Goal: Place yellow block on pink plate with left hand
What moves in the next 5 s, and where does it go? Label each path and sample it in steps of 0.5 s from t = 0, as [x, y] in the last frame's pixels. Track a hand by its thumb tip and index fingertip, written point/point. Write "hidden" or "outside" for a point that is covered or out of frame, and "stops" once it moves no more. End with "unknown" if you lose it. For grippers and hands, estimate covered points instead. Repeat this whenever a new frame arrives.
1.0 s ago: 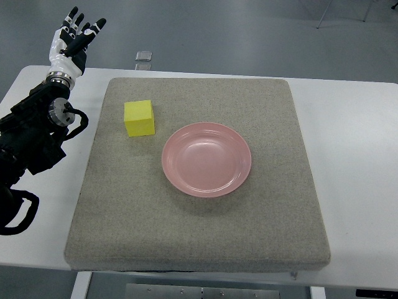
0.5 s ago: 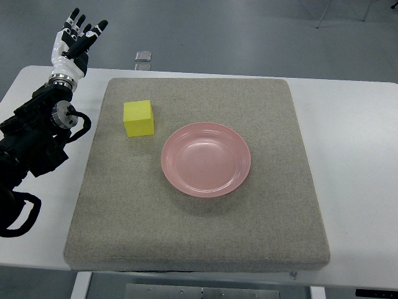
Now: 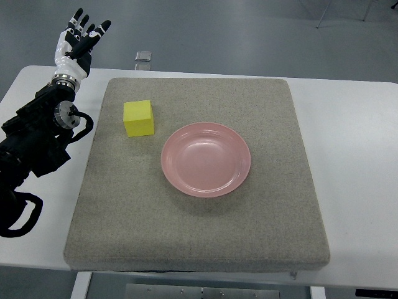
yellow block: [139, 118] [139, 118] [139, 118] [139, 118] [139, 118] [139, 118] [139, 118] [139, 118] [136, 119] [133, 117] [143, 112]
left robot hand: [109, 22]/[81, 9] [111, 24]/[83, 10] [116, 27]/[88, 11] [140, 53]/[119, 25] [128, 85]/[132, 51] [129, 104]/[151, 68] [124, 118]/[153, 88] [126, 127]/[157, 100] [128, 130]/[154, 110] [130, 127]/[149, 113] [142, 121]/[158, 108]

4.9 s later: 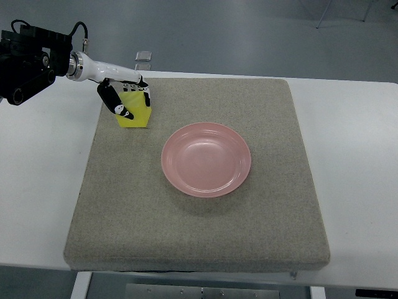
yellow block: [134, 110] [178, 119] [210, 131] [208, 149] [211, 152] stops
left robot hand: [132, 118]/[148, 105] [175, 129]/[193, 117] [207, 141]/[226, 131] [203, 159]/[224, 152] [196, 162]/[242, 144] [183, 146]/[229, 124] [152, 118]/[186, 89] [142, 98]/[156, 70] [131, 78]/[125, 52] [122, 56]/[100, 33] [115, 33]/[92, 17]

